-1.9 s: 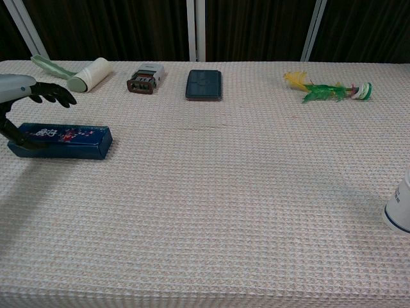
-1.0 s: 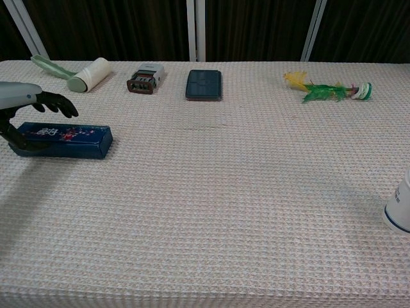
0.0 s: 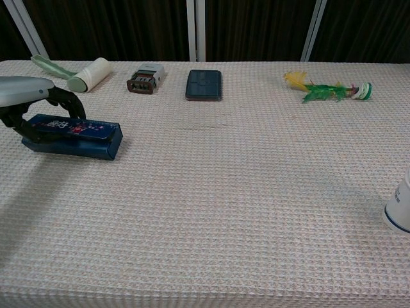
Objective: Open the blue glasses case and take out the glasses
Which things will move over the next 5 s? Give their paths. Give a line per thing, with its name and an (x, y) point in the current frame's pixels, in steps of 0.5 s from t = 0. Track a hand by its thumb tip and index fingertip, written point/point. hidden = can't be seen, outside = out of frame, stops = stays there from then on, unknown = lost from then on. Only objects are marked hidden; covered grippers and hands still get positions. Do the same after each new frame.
blue glasses case: (72, 137) (74, 137) (81, 131) (83, 132) (94, 128) (135, 124) (153, 123) (153, 123) (153, 123) (126, 129) (106, 130)
round wire-frame glasses: hidden hidden hidden hidden (86, 133) (121, 126) (138, 123) (138, 123) (138, 123) (115, 123) (102, 119)
five-fingered robot hand: (62, 136)/(77, 121) (71, 124)/(84, 117) (56, 107)/(68, 91) (20, 151)/(54, 83) (50, 133)/(74, 77) (101, 119)/(120, 65) (129, 114)/(148, 66) (141, 114)/(150, 116) (140, 121)/(143, 135) (94, 121)/(95, 134) (85, 93)/(87, 108)

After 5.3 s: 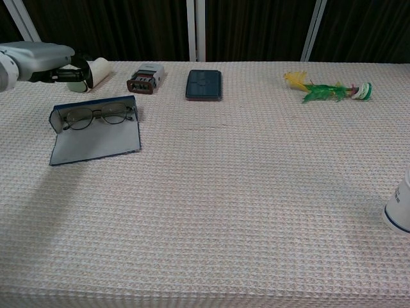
blue glasses case: (96, 130) (95, 134) (94, 137) (94, 137) (94, 137) (94, 137) (96, 131) (105, 118) (112, 109) (117, 110) (124, 112)
round wire-frame glasses: (97, 116) (104, 120) (108, 123) (108, 123) (108, 123) (108, 123) (108, 115) (111, 98) (107, 111) (106, 123) (107, 124)
five-fingered robot hand: (86, 73)/(90, 89) (119, 88)/(121, 105) (112, 106)/(122, 104) (103, 113)/(117, 103) (104, 112)/(117, 106) (105, 113)/(115, 109) (108, 104)/(115, 102) (112, 88)/(118, 85) (111, 81)/(119, 76) (115, 84)/(124, 73) (108, 84)/(115, 60)

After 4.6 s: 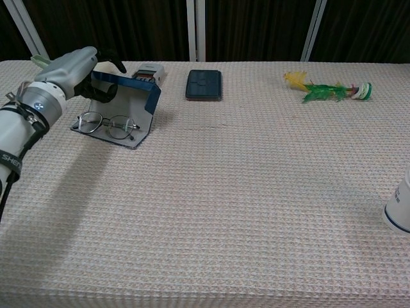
round wire-frame glasses: (106, 125) (108, 123) (108, 123) (108, 123) (107, 125) (106, 125) (100, 158) (144, 181) (166, 189) stops
five-fingered robot hand: (116, 85)/(125, 73) (106, 84)/(113, 56) (105, 112)/(113, 99) (106, 124)/(112, 119) (107, 124)/(110, 122) (106, 122)/(107, 120) (96, 153)/(99, 151) (140, 176)/(143, 173) (129, 147)/(148, 112) outside outside

